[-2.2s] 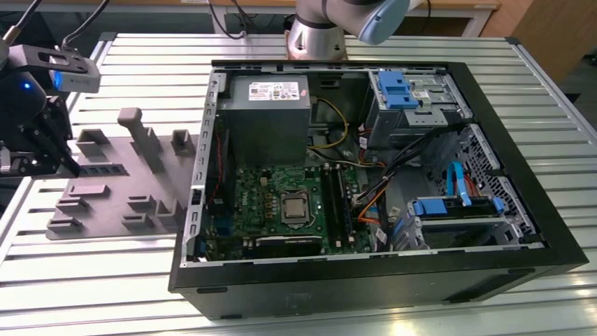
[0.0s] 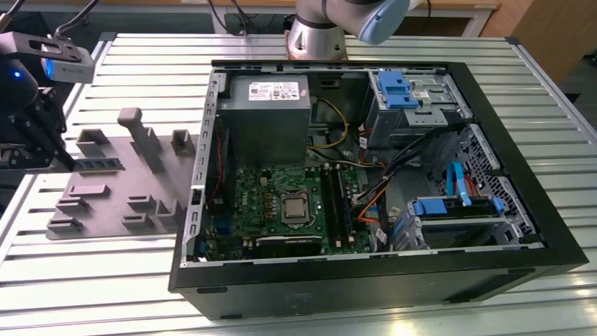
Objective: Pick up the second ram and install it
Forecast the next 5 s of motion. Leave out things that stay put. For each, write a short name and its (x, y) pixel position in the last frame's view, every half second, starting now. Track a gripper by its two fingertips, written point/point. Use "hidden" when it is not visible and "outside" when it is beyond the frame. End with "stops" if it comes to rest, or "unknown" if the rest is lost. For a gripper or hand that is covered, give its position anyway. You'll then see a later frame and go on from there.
blue RAM stick: (72, 166) (70, 164) (68, 162) (66, 161) (65, 159) (63, 157) (61, 155) (59, 153) (57, 151) (55, 149) (53, 147)
gripper: (70, 170)/(69, 172) (69, 169)/(68, 171) (68, 167)/(66, 170) (66, 165)/(65, 168) (64, 163)/(63, 166) (63, 162)/(61, 164) (61, 160)/(60, 162) (59, 158)/(58, 161) (58, 157)/(57, 159) stops

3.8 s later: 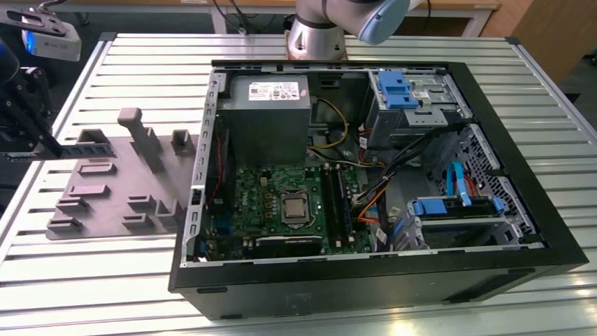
blue RAM stick: (58, 152) (56, 150) (54, 148) (52, 146) (50, 144) (47, 141) (44, 137) (39, 133) (34, 129) (29, 124) (26, 119)
gripper: (59, 157)/(57, 160) (57, 156)/(56, 158) (55, 154)/(54, 157) (54, 152)/(53, 155) (51, 149)/(50, 152) (48, 146)/(47, 149) (45, 143)/(43, 145) (42, 139)/(40, 142) (38, 135)/(36, 138) (34, 131)/(32, 134) (30, 127)/(28, 130)

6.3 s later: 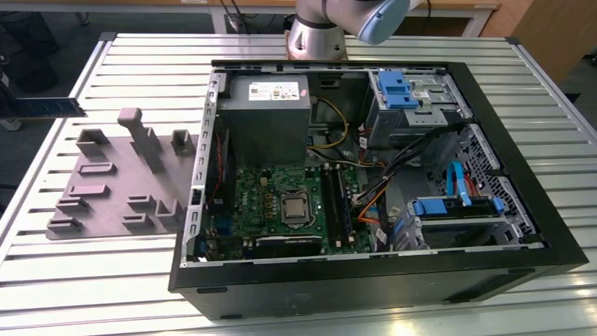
blue RAM stick: (16, 108) (16, 108) (18, 108) (21, 108) (25, 108) (27, 108) (30, 108) (33, 108) (37, 108) (42, 108) (46, 108)
gripper: (21, 117)/(19, 120) (20, 117)/(19, 119) (23, 117)/(21, 119) (28, 117)/(26, 119) (30, 117)/(28, 119) (33, 117)/(31, 119) (36, 117)/(35, 119) (39, 117)/(37, 119) (43, 117)/(41, 119) (47, 117)/(46, 119) (51, 117)/(49, 119)

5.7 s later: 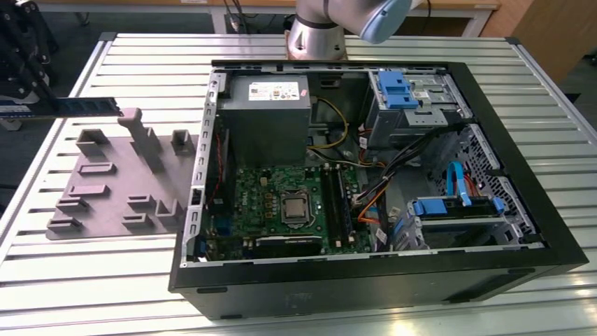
blue RAM stick: (52, 108) (57, 107) (61, 107) (65, 107) (70, 107) (75, 107) (79, 107) (82, 107) (86, 107) (90, 107) (94, 107)
gripper: (58, 117)/(56, 119) (62, 117)/(60, 119) (65, 116)/(64, 119) (70, 116)/(68, 119) (74, 116)/(73, 119) (80, 116)/(79, 119) (84, 116)/(83, 119) (86, 116)/(85, 119) (90, 116)/(88, 119) (92, 116)/(91, 119) (97, 116)/(95, 119)

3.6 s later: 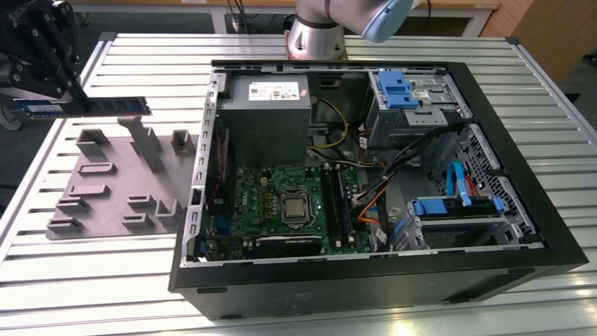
blue RAM stick: (83, 107) (87, 107) (91, 107) (95, 107) (99, 106) (105, 106) (111, 106) (119, 106) (126, 106) (133, 106) (140, 105)
gripper: (87, 116)/(86, 119) (90, 116)/(89, 119) (93, 116)/(92, 119) (97, 116)/(96, 119) (102, 116)/(100, 119) (107, 116)/(106, 119) (113, 116)/(112, 119) (121, 116)/(120, 119) (128, 116)/(127, 119) (134, 116)/(134, 119) (141, 116)/(140, 119)

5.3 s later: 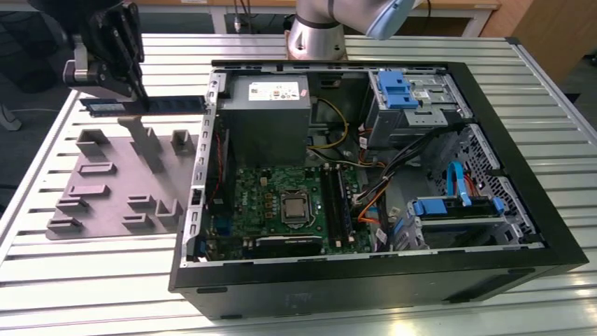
blue RAM stick: (145, 105) (150, 105) (156, 105) (163, 105) (169, 105) (174, 105) (179, 105) (185, 105) (193, 105) (200, 104) (207, 104)
gripper: (144, 116)/(144, 119) (151, 116)/(150, 119) (157, 116)/(156, 118) (163, 116)/(162, 118) (168, 116)/(168, 118) (173, 116)/(173, 118) (178, 116)/(177, 118) (184, 116)/(183, 118) (190, 116)/(190, 118) (196, 116)/(196, 118) (203, 115)/(202, 118)

